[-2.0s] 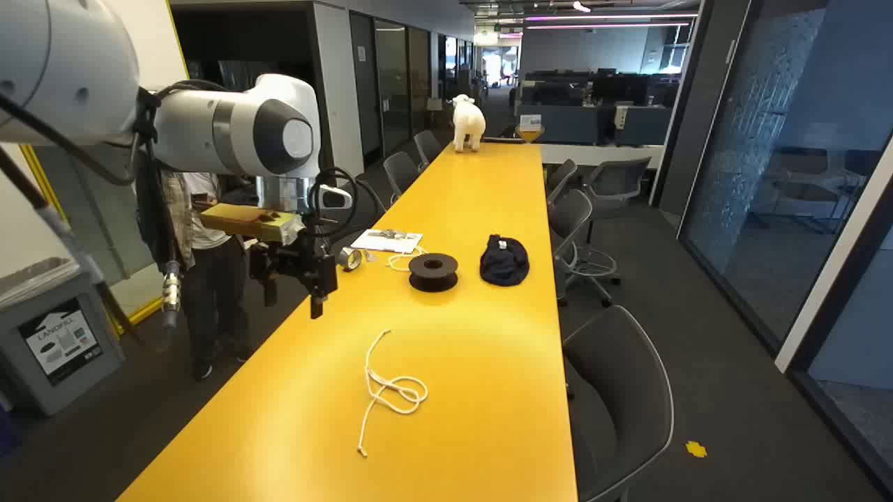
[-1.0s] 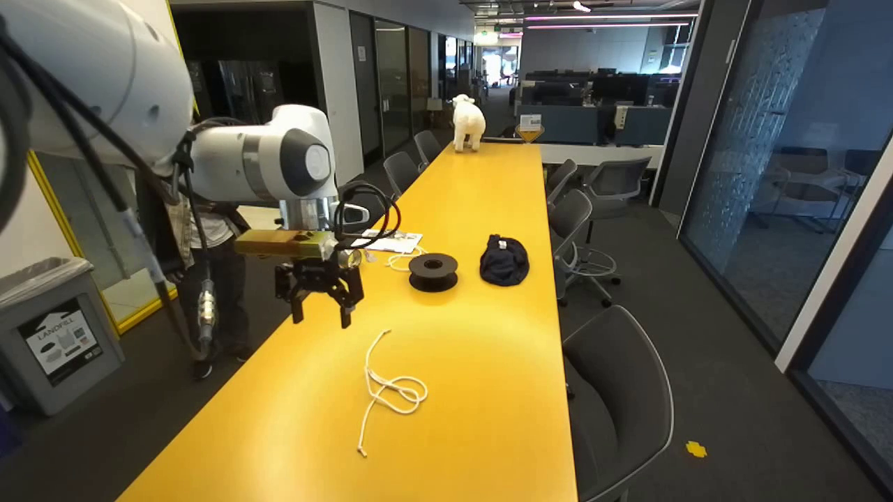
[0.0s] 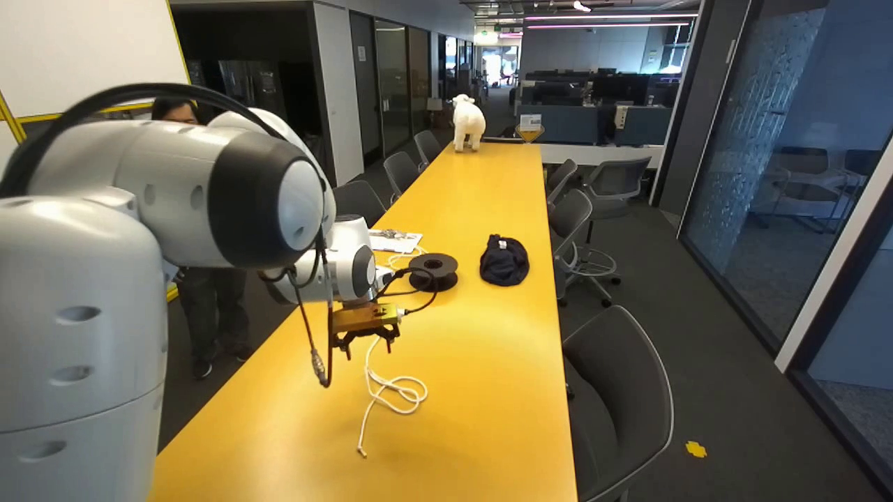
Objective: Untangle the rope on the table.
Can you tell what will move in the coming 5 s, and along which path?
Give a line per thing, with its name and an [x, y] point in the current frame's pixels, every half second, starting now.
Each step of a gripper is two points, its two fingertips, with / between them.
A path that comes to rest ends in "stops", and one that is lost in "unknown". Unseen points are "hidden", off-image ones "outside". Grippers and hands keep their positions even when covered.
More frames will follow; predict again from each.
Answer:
white rope: [388, 392] [388, 392] [388, 392] [388, 392] [388, 392] [388, 392] [389, 393] [389, 393] [391, 390] [389, 365] [387, 323]
gripper: [388, 351]/[351, 358] [382, 366]/[348, 374] [382, 366]/[348, 373] [384, 372]/[352, 378] [387, 374]/[355, 379] [388, 373]/[357, 378] [379, 378]/[367, 380] [376, 379]/[374, 379] [382, 368]/[380, 368] [397, 311]/[394, 311] [393, 246]/[391, 246]

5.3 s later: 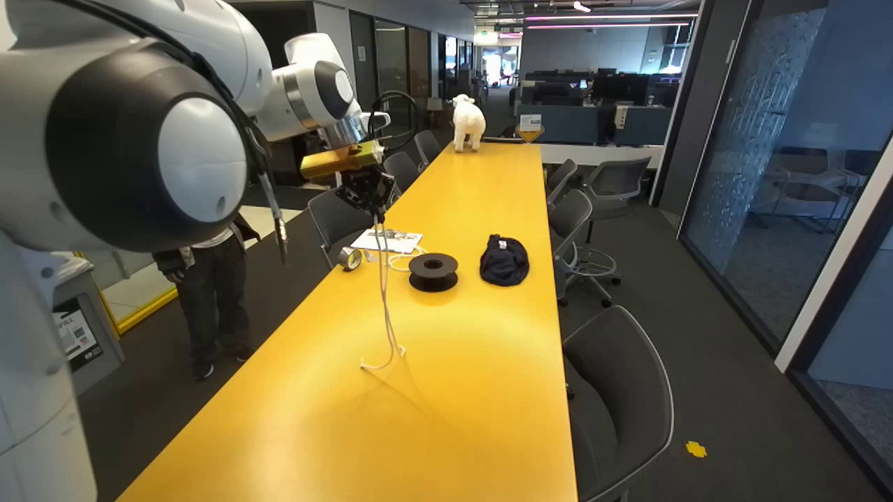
white rope: [386, 300] [381, 293] [390, 307] [407, 339] [423, 383] [427, 411] [428, 425] [431, 434] stops
gripper: [383, 220]/[381, 221] [376, 214]/[374, 214] [384, 227]/[382, 227] [424, 260]/[422, 261] [464, 343]/[462, 343] [474, 423]/[472, 423] [467, 471]/[465, 470] [466, 485]/[463, 482] [479, 489]/[456, 468] [471, 424]/[433, 411] [437, 374]/[400, 374]

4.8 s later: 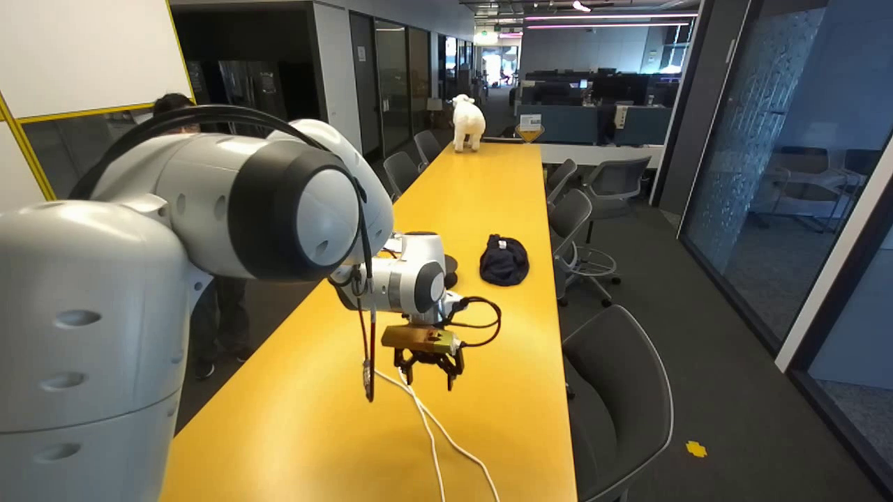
gripper: [450, 388]/[412, 384] [417, 366]/[382, 370] [403, 358]/[371, 366] [404, 358]/[374, 365] [407, 360]/[378, 367] [410, 359]/[381, 366] [411, 359]/[382, 366] [412, 358]/[384, 365] [404, 359]/[392, 362] [399, 362]/[397, 362] [393, 354]/[391, 355]

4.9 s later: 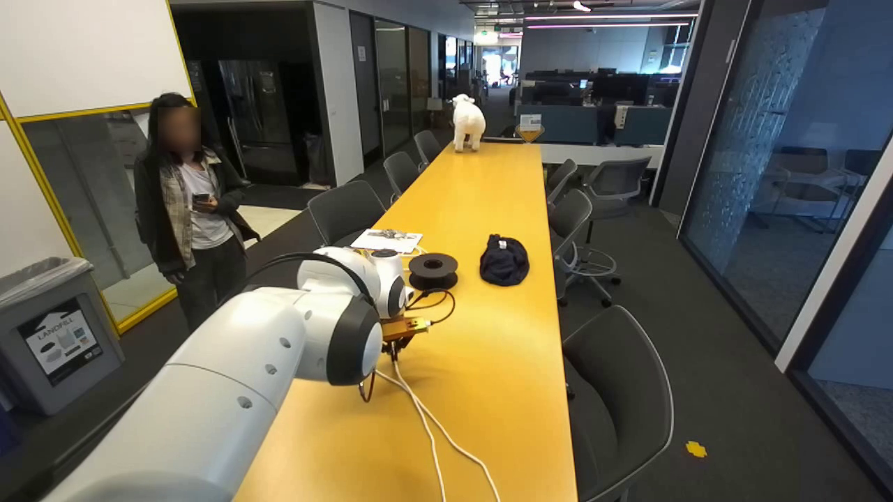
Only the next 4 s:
white rope: [435, 436] [431, 434] [422, 432] stops
gripper: [396, 359]/[394, 360] [377, 340]/[375, 341] [339, 358]/[337, 359] [322, 384]/[319, 384] [325, 389]/[318, 392] [344, 383]/[318, 392] [357, 357]/[319, 368] [347, 349]/[303, 359] [336, 349]/[287, 356]

